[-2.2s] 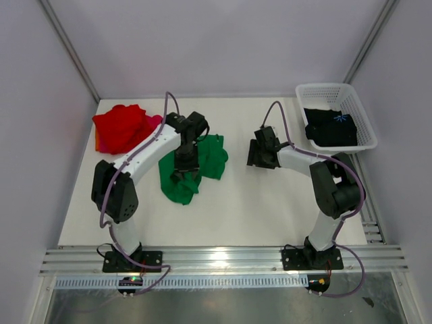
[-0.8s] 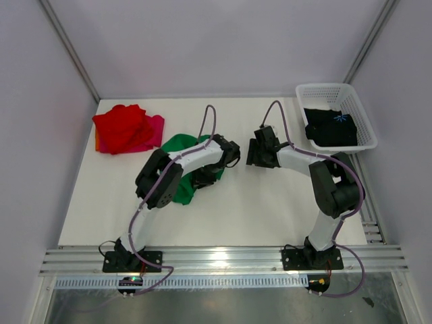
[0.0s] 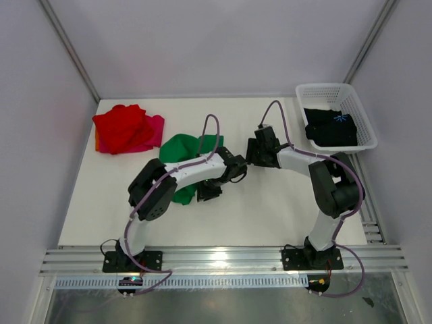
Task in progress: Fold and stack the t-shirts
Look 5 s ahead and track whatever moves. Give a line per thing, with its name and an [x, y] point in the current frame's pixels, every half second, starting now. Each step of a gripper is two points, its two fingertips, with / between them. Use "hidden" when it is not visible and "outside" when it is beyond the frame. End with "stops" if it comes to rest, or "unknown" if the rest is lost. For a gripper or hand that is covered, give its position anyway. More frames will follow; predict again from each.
green t-shirt: [191, 167] [191, 167] [191, 167] [190, 167] [190, 167] [197, 165] [188, 157] [155, 158] [162, 160] [193, 153] [148, 184]
robot's left gripper: [198, 200]/[203, 199] [192, 196]/[197, 195] [187, 194]/[193, 194] [190, 190]/[195, 190] [190, 190]/[190, 190] [203, 166]/[203, 166] [172, 122]/[172, 122] [110, 114]/[110, 114] [187, 104]/[187, 104] [183, 73]/[183, 73] [87, 118]/[87, 118]
robot's right gripper: [247, 162]/[259, 163] [246, 162]/[259, 163] [246, 162]/[259, 163] [246, 162]/[259, 163] [246, 162]/[259, 163] [245, 162]/[258, 163] [245, 162]/[258, 163] [244, 160]/[257, 161] [243, 158]/[255, 160] [241, 157]/[253, 159] [230, 155]/[242, 157]

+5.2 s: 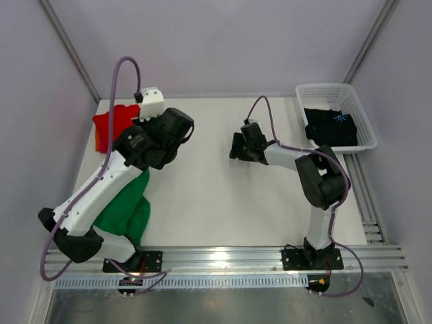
green t-shirt: [126, 199] [188, 166] [193, 161] [186, 162] [186, 161] [185, 160] [185, 152] [196, 132] [214, 114] [231, 122] [249, 129]
robot's left gripper: [145, 130]/[145, 130] [205, 85]/[205, 85] [129, 79]/[129, 79] [137, 96]/[137, 96] [135, 93]/[135, 93] [134, 92]/[134, 92] [133, 91]/[133, 91] [127, 83]/[127, 83] [121, 83]/[121, 83] [98, 74]/[98, 74] [97, 76]/[97, 76]
robot's right gripper: [231, 156]/[243, 158] [231, 157]/[243, 158] [231, 156]/[243, 158] [235, 167]/[248, 168] [245, 193]/[258, 196] [239, 189]/[246, 192] [243, 162]/[243, 162] [280, 84]/[280, 84] [323, 49]/[323, 49] [389, 32]/[389, 32] [400, 50]/[400, 50]

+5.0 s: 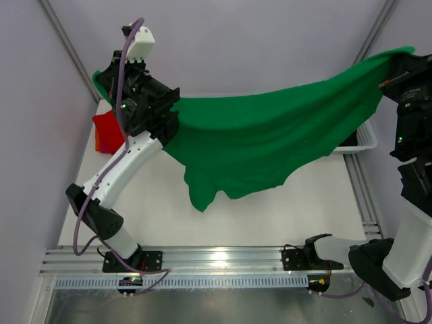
green t-shirt: [251, 130] [237, 142] [222, 155] [216, 161] stops
robot's left gripper: [99, 76]/[99, 76] [162, 110]/[162, 110] [161, 104]/[170, 115] [159, 93]/[170, 103] [115, 63]/[144, 49] [117, 50]/[153, 38] [136, 91]/[168, 84] [120, 88]/[153, 78] [117, 84]/[150, 74] [104, 83]/[137, 71] [105, 84]/[138, 72]
robot's right gripper: [394, 50]/[394, 50] [286, 105]/[286, 105] [275, 101]/[291, 104] [251, 130]/[267, 130] [210, 181]/[223, 179] [200, 175]/[213, 173] [180, 184]/[193, 182] [187, 191]/[200, 189] [215, 212]/[229, 209] [228, 210]/[243, 209] [203, 200]/[217, 199]

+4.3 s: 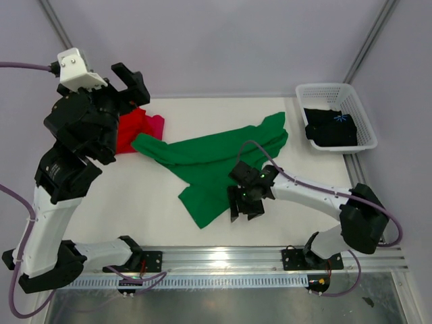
green t-shirt: [216, 164] [216, 164] [216, 164] [216, 164] [216, 164] [219, 169] [226, 182] [229, 187] stops
robot's left gripper: [107, 83]/[140, 72] [106, 84]/[139, 72] [103, 85]/[136, 72] [97, 86]/[130, 73] [96, 86]/[129, 73] [96, 86]/[130, 72] [106, 79]/[140, 67] [105, 79]/[139, 66] [107, 82]/[140, 69] [102, 84]/[136, 71] [94, 87]/[128, 73]
robot's right gripper: [232, 220]/[248, 219] [205, 197]/[219, 196] [191, 187]/[204, 185] [188, 188]/[201, 186] [192, 193]/[206, 190] [199, 199]/[212, 197] [220, 215]/[234, 214] [241, 228]/[256, 227] [254, 173]/[269, 178] [264, 160]/[277, 168] [245, 152]/[258, 158]

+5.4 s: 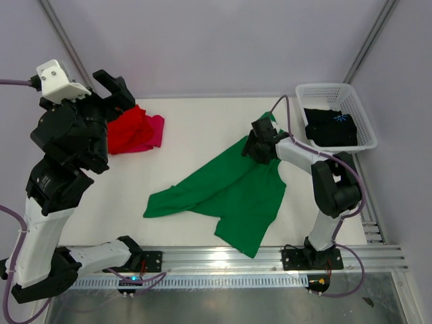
green t-shirt: [229, 187] [229, 187] [228, 185] [229, 181] [229, 181] [230, 178] [232, 173] stops
robot's left gripper: [89, 92]/[122, 77] [88, 92]/[121, 77] [85, 93]/[119, 78] [95, 90]/[129, 75] [89, 91]/[123, 77] [89, 92]/[123, 78] [89, 92]/[123, 78] [98, 91]/[132, 79] [108, 90]/[142, 78] [96, 92]/[130, 78] [91, 93]/[125, 79]
robot's right gripper: [244, 155]/[257, 161] [244, 161]/[255, 165] [246, 158]/[246, 158] [247, 146]/[252, 147] [249, 151]/[249, 151] [243, 136]/[243, 136] [239, 136]/[247, 138] [254, 163]/[263, 164] [256, 185]/[264, 186] [255, 185]/[264, 187] [259, 190]/[267, 193]

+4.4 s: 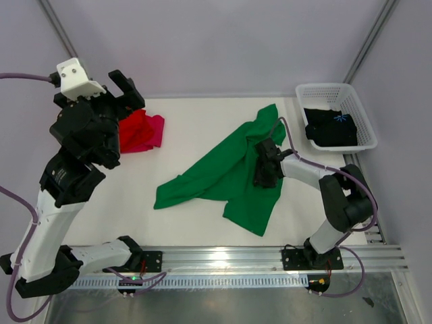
green t-shirt: [232, 172] [232, 173] [237, 179] [243, 185] [244, 186] [244, 186] [244, 186] [242, 187] [244, 183] [242, 182] [239, 180]
robot's left gripper: [98, 91]/[131, 78] [92, 93]/[125, 78] [89, 93]/[123, 79] [100, 103]/[134, 91] [166, 144]/[191, 141] [177, 172]/[199, 172] [182, 187]/[202, 187] [186, 197]/[186, 197] [191, 173]/[191, 173] [181, 165]/[181, 165] [191, 192]/[191, 192]
robot's right gripper: [255, 185]/[264, 187] [258, 189]/[266, 191] [268, 203]/[276, 207] [279, 215]/[289, 220] [280, 188]/[290, 194] [280, 188]/[289, 193] [278, 186]/[288, 191] [277, 188]/[286, 192] [277, 191]/[287, 196] stops

